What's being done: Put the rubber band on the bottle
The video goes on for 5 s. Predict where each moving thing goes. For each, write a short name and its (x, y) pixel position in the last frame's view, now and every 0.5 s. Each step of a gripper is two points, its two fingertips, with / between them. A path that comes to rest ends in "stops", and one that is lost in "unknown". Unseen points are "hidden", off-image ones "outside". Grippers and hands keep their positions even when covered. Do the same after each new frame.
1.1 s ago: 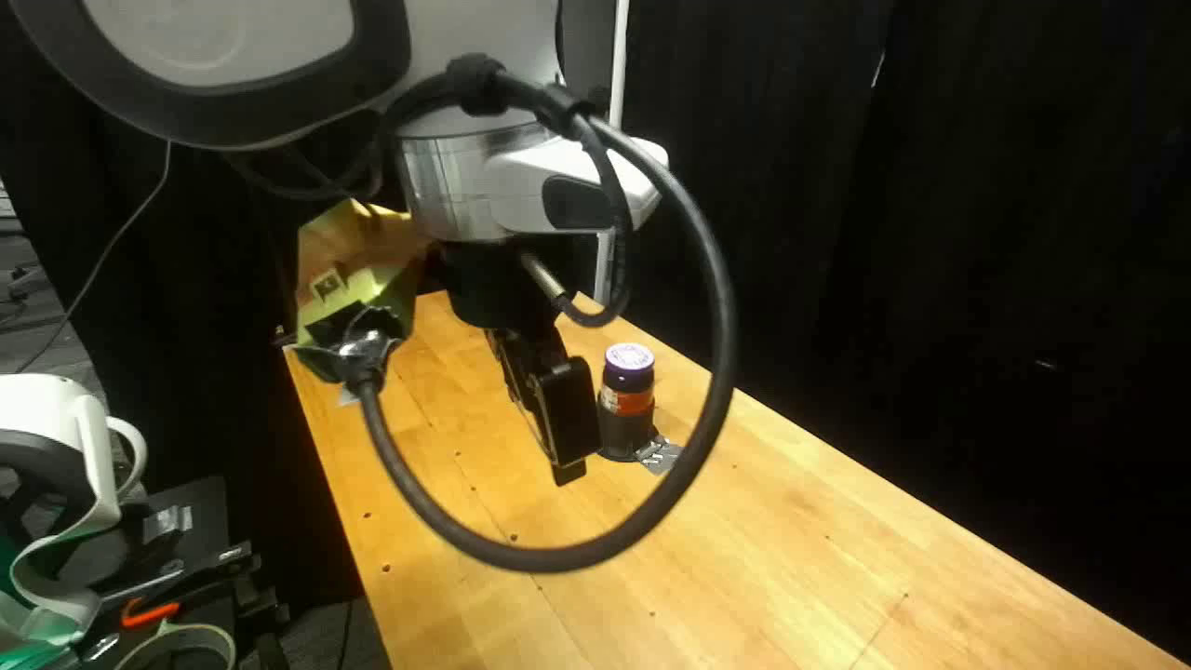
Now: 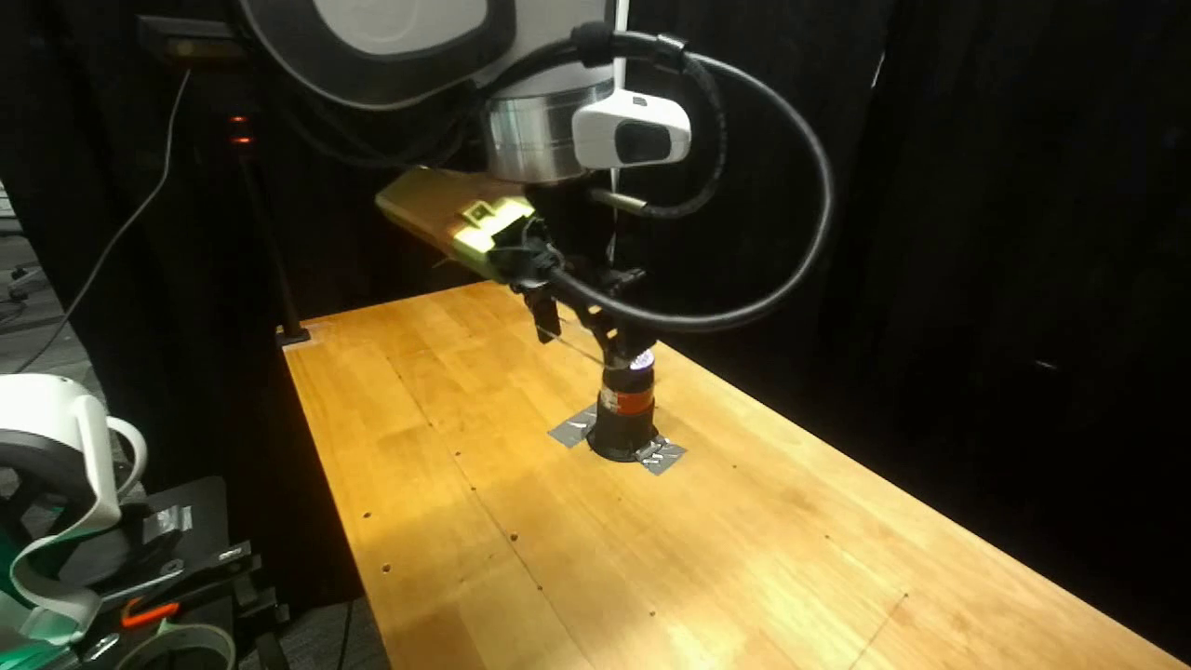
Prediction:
thin rubber band: (579, 350) (650, 356) (698, 386) (707, 365) (686, 357) (666, 349) (659, 359) (648, 359) (641, 363) (635, 369) (631, 377)
gripper: (618, 383)/(553, 341) (686, 389)/(620, 352) (736, 423)/(675, 385) (737, 387)/(680, 352) (706, 369)/(653, 333) (689, 374)/(642, 340) (682, 385)/(635, 352) (670, 387)/(623, 352) (662, 392)/(613, 358) (665, 392)/(613, 359) (651, 396)/(597, 363)

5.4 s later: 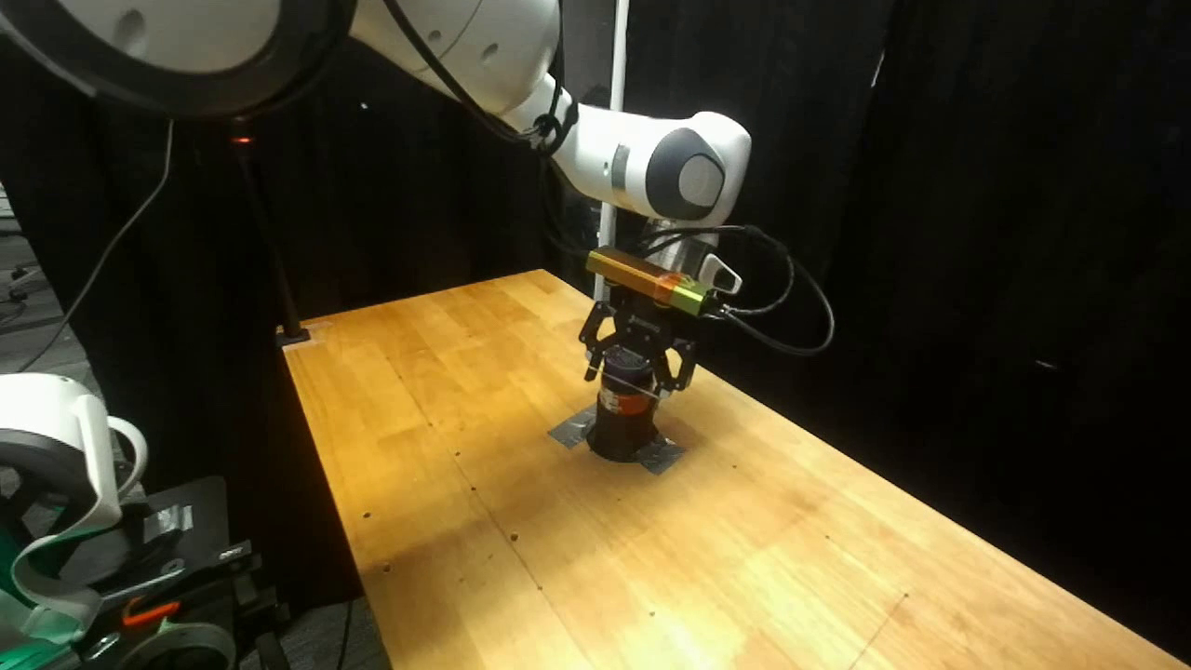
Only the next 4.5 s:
gripper: (648, 412)/(592, 382) (658, 409)/(598, 390) (655, 415)/(595, 398) (647, 417)/(607, 405) (638, 415)/(628, 412) (645, 401)/(634, 399) (635, 390)/(624, 388) (609, 378)/(598, 378) (616, 390)/(604, 390) (664, 414)/(637, 412)

